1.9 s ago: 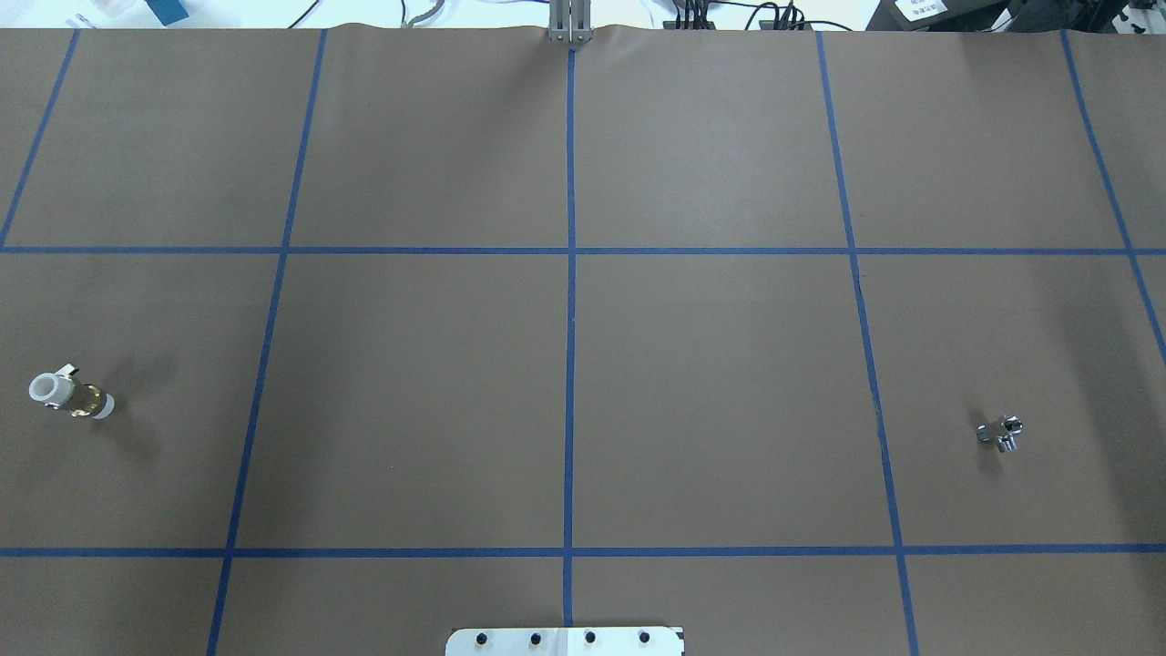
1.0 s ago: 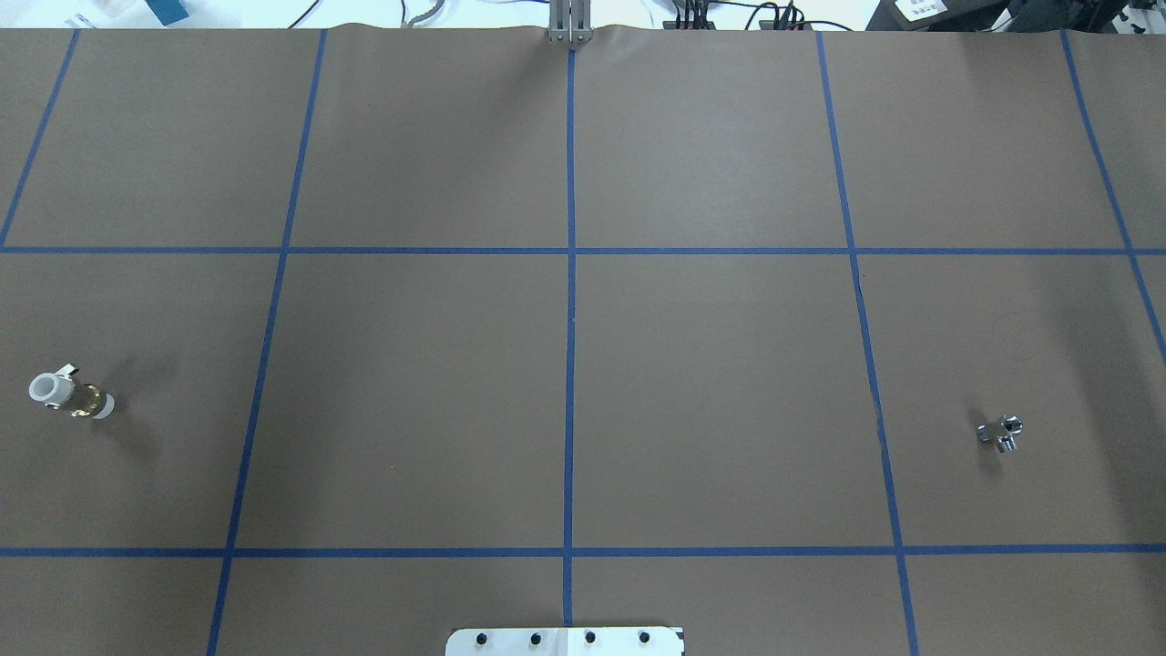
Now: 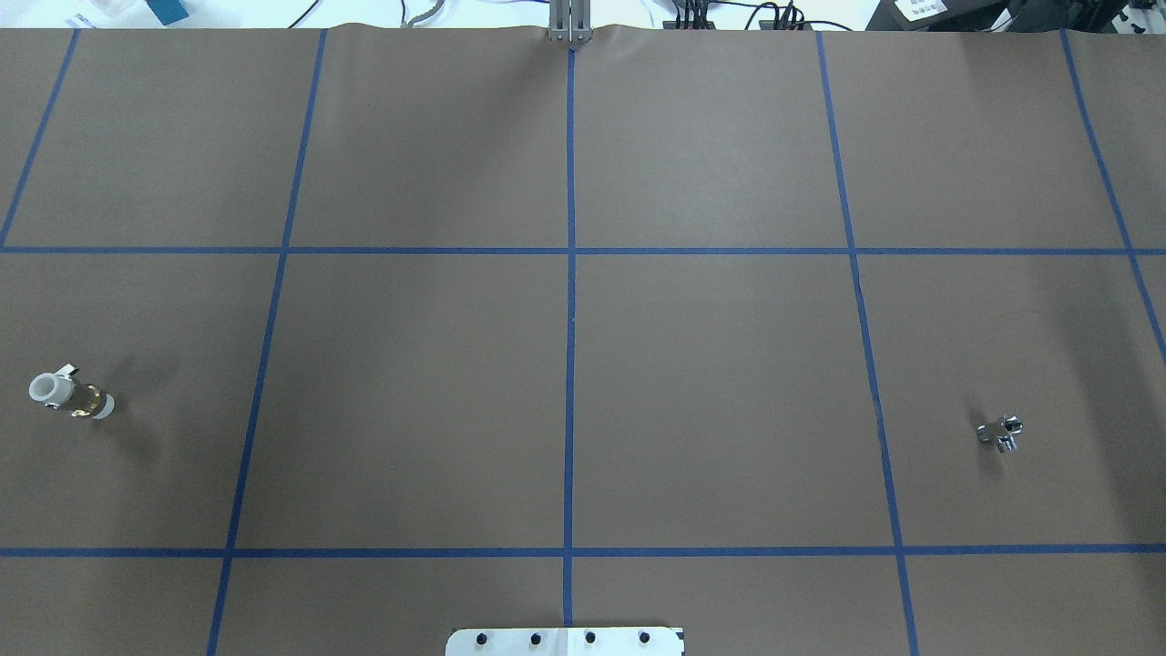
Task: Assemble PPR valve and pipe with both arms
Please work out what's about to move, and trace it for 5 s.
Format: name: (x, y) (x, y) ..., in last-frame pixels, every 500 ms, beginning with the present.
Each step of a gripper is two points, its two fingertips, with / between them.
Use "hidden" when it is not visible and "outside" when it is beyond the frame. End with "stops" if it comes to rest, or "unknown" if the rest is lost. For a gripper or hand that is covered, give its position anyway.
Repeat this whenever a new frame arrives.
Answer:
white and brass PPR valve: (73, 395) (73, 395) (73, 395) (73, 395) (73, 395) (73, 395) (73, 395) (79, 392) (116, 373) (152, 353) (255, 344)
robot's left gripper: outside outside/(40, 315) outside/(59, 359) (14, 366)/(74, 392) (18, 372)/(78, 397) (35, 379)/(93, 404) (43, 381)/(98, 405) (52, 381)/(100, 402) (64, 384)/(93, 397) (90, 365)/(123, 376) (231, 327)/(267, 331)

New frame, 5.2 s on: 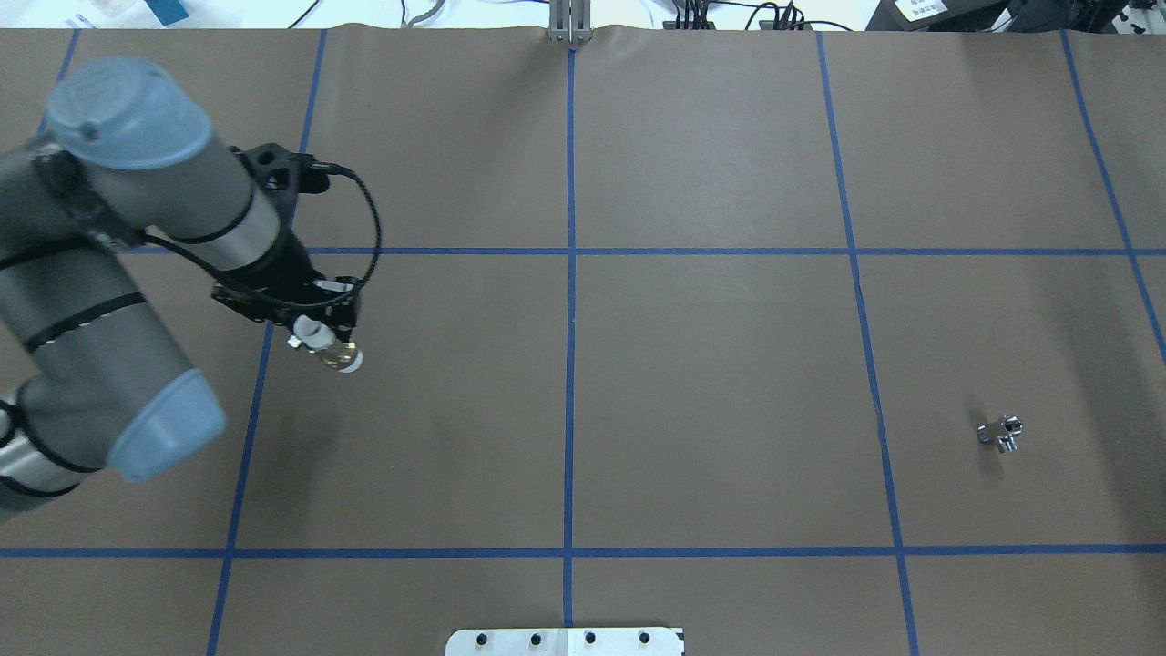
white and brass PPR valve: (326, 344) (494, 337) (570, 337) stops
robot's left gripper: (308, 333)/(345, 335) (493, 329)/(530, 327) (557, 332)/(592, 328) (557, 333)/(591, 329) (555, 334)/(589, 330) (544, 334)/(599, 328) (534, 327)/(607, 319) (369, 302)/(453, 311) (81, 231)/(158, 267) outside outside
robot's right gripper: outside outside outside outside outside outside outside outside outside outside (1025, 319)/(1098, 326)

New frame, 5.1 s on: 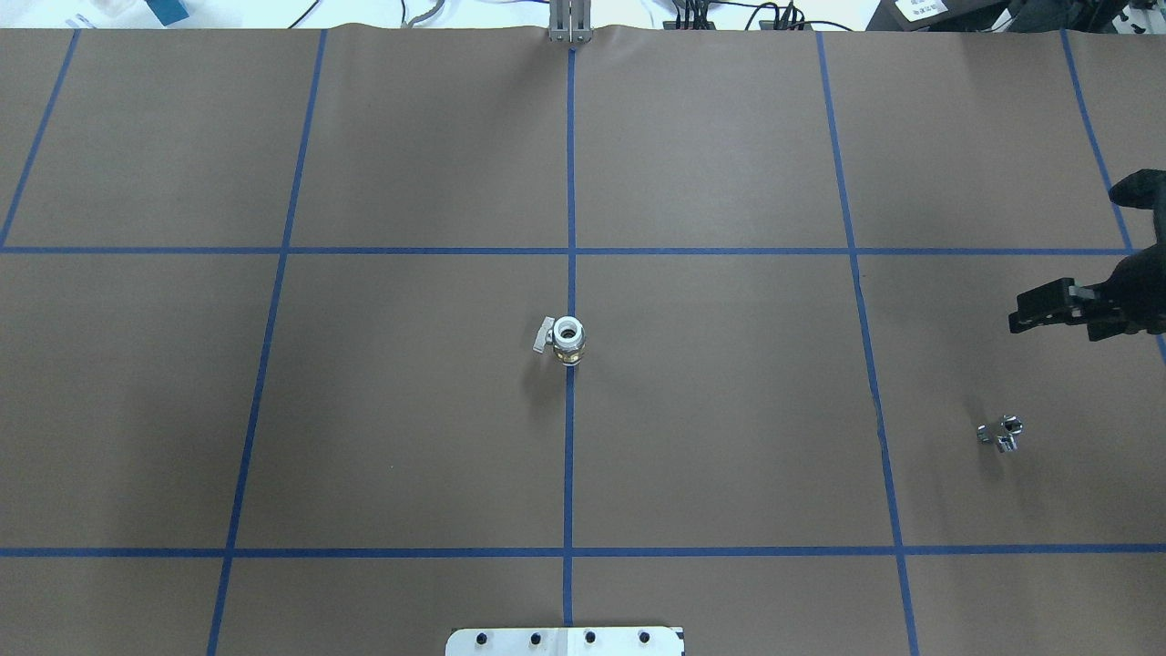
small chrome pipe fitting: (1000, 434) (1000, 434) (1000, 434) (1000, 434) (1000, 434) (999, 433) (991, 426) (897, 384) (775, 335) (647, 302) (591, 303)
robot's right gripper: (1014, 324)/(1087, 331) (965, 376)/(1034, 378) (977, 410)/(1046, 405) (975, 424)/(1038, 417) (981, 428)/(1020, 424) (981, 432)/(1013, 428) (982, 424)/(1003, 422) (913, 364)/(936, 364) (776, 321)/(801, 323) (630, 300)/(655, 306) (544, 298)/(568, 305)

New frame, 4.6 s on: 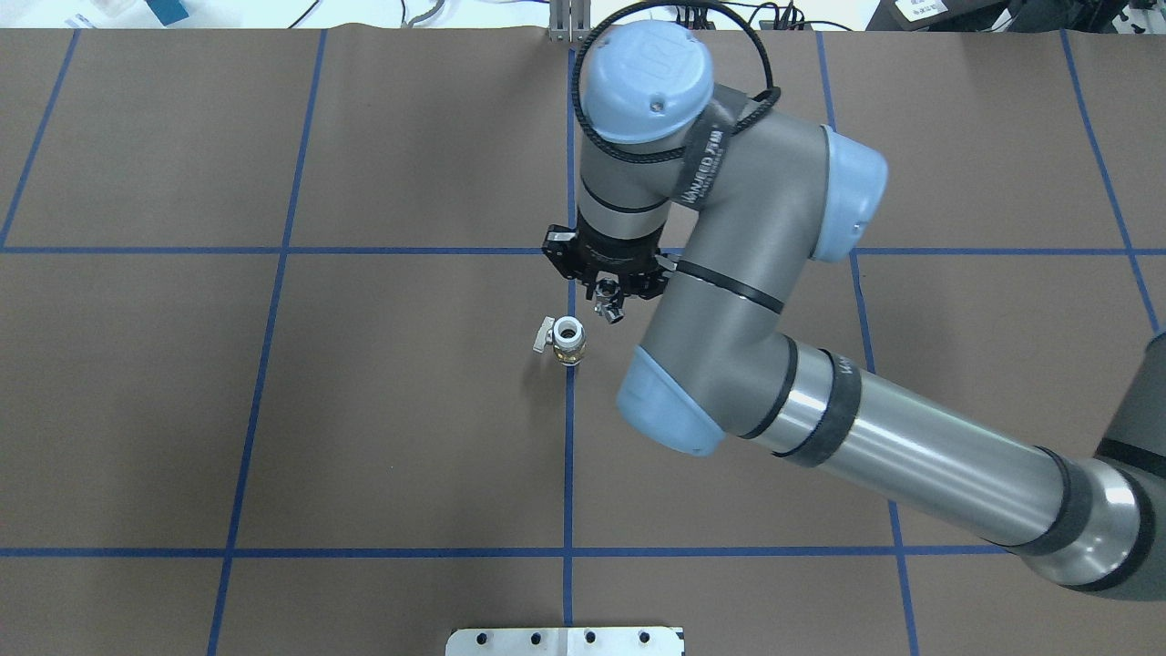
small chrome pipe fitting: (609, 297) (584, 306) (561, 314) (561, 319) stops
robot's right gripper: (592, 295)/(617, 302) (546, 303)/(570, 310) (551, 313)/(575, 320) (553, 318)/(577, 324) (552, 317)/(575, 324) (552, 317)/(575, 323) (553, 318)/(576, 324) (552, 317)/(575, 323) (550, 316)/(574, 323) (534, 307)/(595, 324) (548, 241)/(623, 263)

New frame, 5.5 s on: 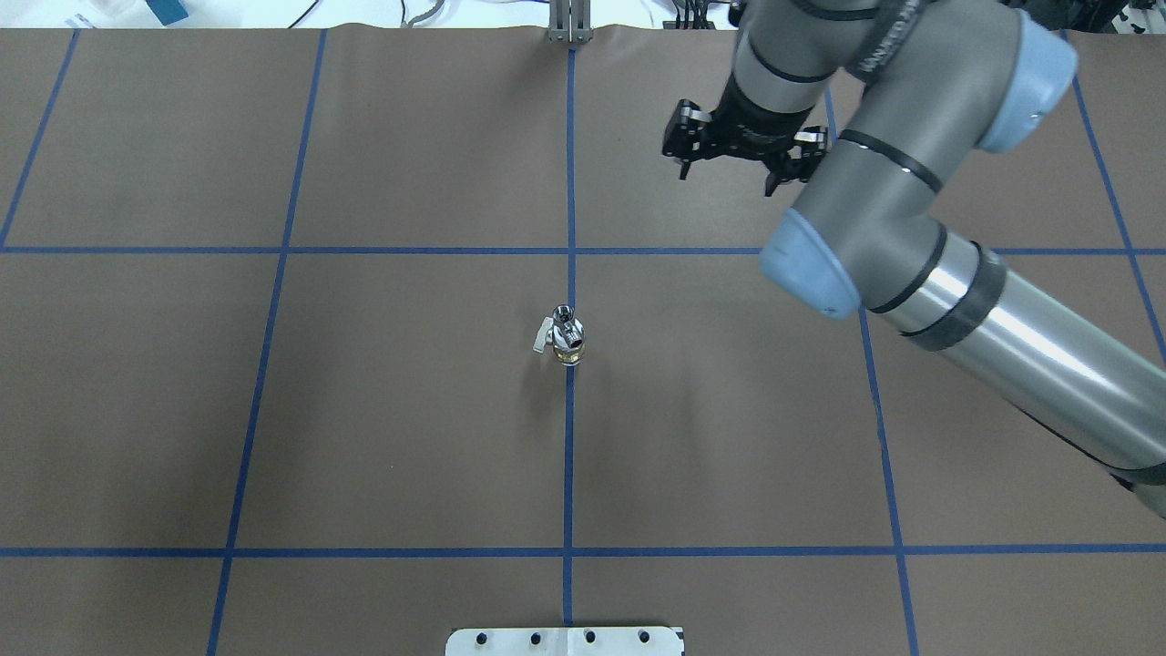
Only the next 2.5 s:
robot's right gripper: (690, 176)/(766, 190) (936, 161)/(1013, 154) outside outside outside outside

